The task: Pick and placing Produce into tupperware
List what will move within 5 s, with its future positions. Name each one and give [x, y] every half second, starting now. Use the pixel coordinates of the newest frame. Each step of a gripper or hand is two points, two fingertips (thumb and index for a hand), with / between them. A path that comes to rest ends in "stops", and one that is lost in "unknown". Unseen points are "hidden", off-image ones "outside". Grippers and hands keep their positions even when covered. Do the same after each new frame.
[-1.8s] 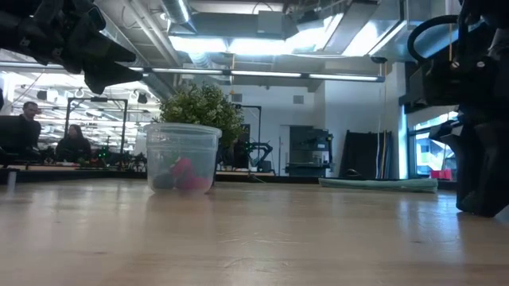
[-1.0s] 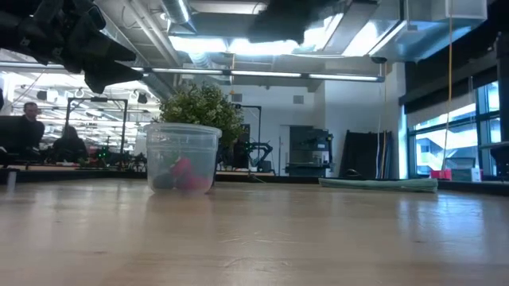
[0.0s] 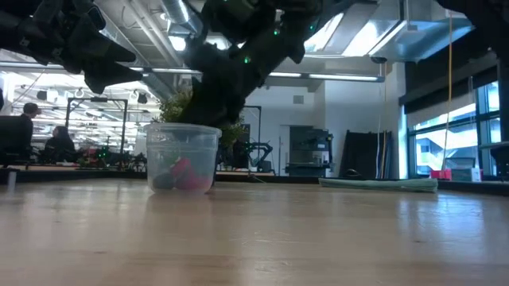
dark berry: hidden [196, 172] [198, 181] stops
robot's left gripper: [142, 78]/[136, 60] [142, 78]/[136, 60] [142, 78]/[136, 60] [142, 78]/[136, 61] [142, 78]/[135, 61] [141, 81]/[134, 65] [140, 83]/[133, 67] [140, 85]/[133, 69] [139, 86]/[132, 70] [136, 93]/[129, 79] [136, 94]/[129, 79]
robot's right gripper: [174, 134]/[179, 138] [174, 138]/[180, 143] [190, 51]/[192, 60] outside outside outside outside outside outside outside outside

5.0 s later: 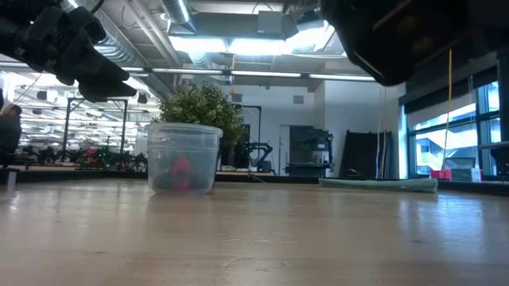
red strawberry: hidden hidden hidden hidden [455, 159] [279, 72] [200, 66] [193, 112] [187, 159] [184, 168] [181, 167]
robot's left gripper: [136, 94]/[129, 79] [136, 94]/[129, 79] [136, 94]/[129, 79] [136, 94]/[129, 79] [136, 94]/[129, 79] [135, 89]/[125, 72] [136, 39]/[114, 10] [136, 40]/[114, 11] [137, 40]/[115, 12] [137, 40]/[115, 12] [140, 43]/[121, 16]
robot's right gripper: outside outside outside outside outside [228, 47]/[253, 64] [190, 75]/[204, 83] [183, 123]/[197, 129] [180, 131]/[199, 138] [172, 92]/[196, 107] [261, 28]/[277, 28]

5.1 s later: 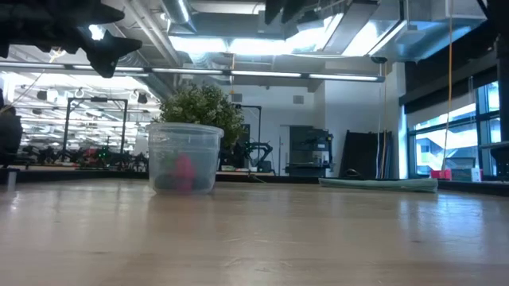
robot's left gripper: [141, 44]/[124, 18] [144, 47]/[129, 22] [144, 50]/[130, 25] [142, 64]/[131, 42] [145, 67]/[137, 48] stops
robot's right gripper: [268, 26]/[284, 25] [261, 49]/[271, 51] [257, 73]/[266, 76] [264, 136]/[273, 136] [256, 132]/[268, 136] [255, 146]/[267, 150] [248, 151]/[260, 154] [254, 168]/[265, 170] stops

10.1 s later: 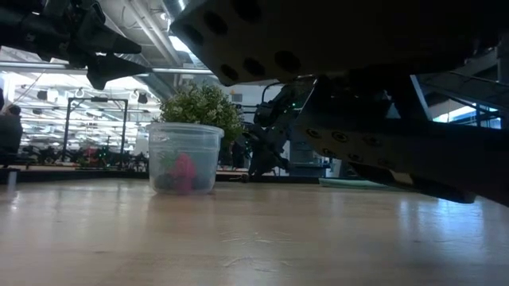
human hand: outside outside outside [436, 41]/[410, 14] [449, 57]/[426, 29] [463, 73]/[441, 44] [471, 83]/[450, 52] outside outside outside [458, 17]/[383, 10]
robot's right gripper: [248, 173]/[252, 177] [248, 173]/[252, 177] [243, 169]/[247, 173] [229, 163]/[233, 168] [230, 164]/[234, 168] [231, 164]/[240, 172] [231, 164]/[239, 171] [235, 162]/[241, 165] [254, 172]/[257, 171] [254, 173]/[248, 169] [254, 173]/[243, 168]

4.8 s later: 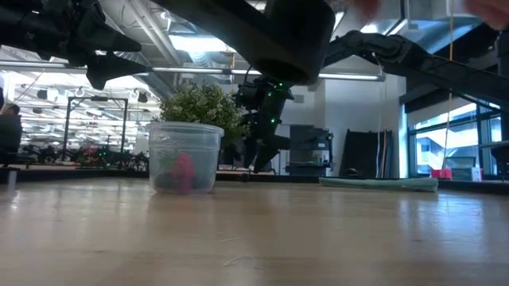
dark cherry with stem: [244, 178] [244, 178] [244, 178] [244, 178] [244, 178] [244, 178] [249, 179] [257, 157] [253, 79] [221, 48] [193, 80]
human hand: [491, 19]/[366, 14] [418, 22]/[391, 5] [384, 44]/[339, 7] [362, 38]/[262, 13] [362, 63]/[260, 40] outside outside outside outside outside outside
robot's left gripper: [146, 70]/[141, 51] [146, 70]/[141, 51] [145, 71]/[141, 52] [145, 71]/[141, 52] [145, 71]/[141, 52] [145, 71]/[141, 52] [146, 72]/[143, 54] [146, 72]/[143, 53] [146, 71]/[143, 53] [145, 67]/[139, 46] [143, 63]/[132, 40]
robot's right gripper: [253, 173]/[244, 168] [253, 173]/[242, 168] [250, 172]/[239, 165] [256, 177]/[242, 170] [253, 178]/[239, 170] [257, 187]/[242, 180] [254, 187]/[247, 183] [262, 172]/[257, 169] [253, 87]/[253, 90] outside/[205, 8] [184, 76]/[183, 82]

